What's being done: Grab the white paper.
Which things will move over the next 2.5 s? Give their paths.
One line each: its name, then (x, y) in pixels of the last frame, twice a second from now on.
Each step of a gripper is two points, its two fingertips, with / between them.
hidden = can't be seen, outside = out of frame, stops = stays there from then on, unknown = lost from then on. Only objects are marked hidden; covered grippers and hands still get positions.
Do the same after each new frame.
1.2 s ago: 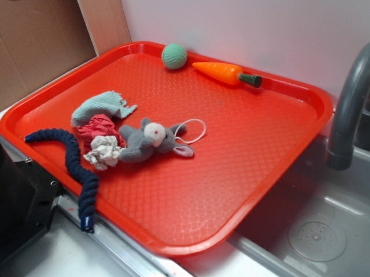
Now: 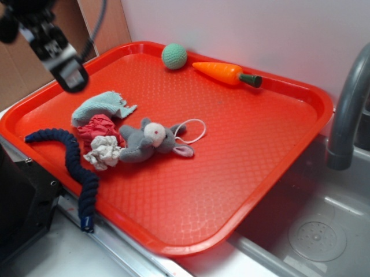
crumpled white paper: (103, 152) (103, 154) (102, 157) (101, 160) (100, 163) (98, 163)
gray plush bunny: (154, 141) (154, 141) (154, 141) (155, 139) (156, 137) (161, 135)
robot's right gripper: (63, 60)/(83, 79) (103, 103)/(115, 132) (117, 132)/(130, 166) (117, 147)/(128, 181) (117, 156)/(124, 172) (115, 161)/(119, 170)

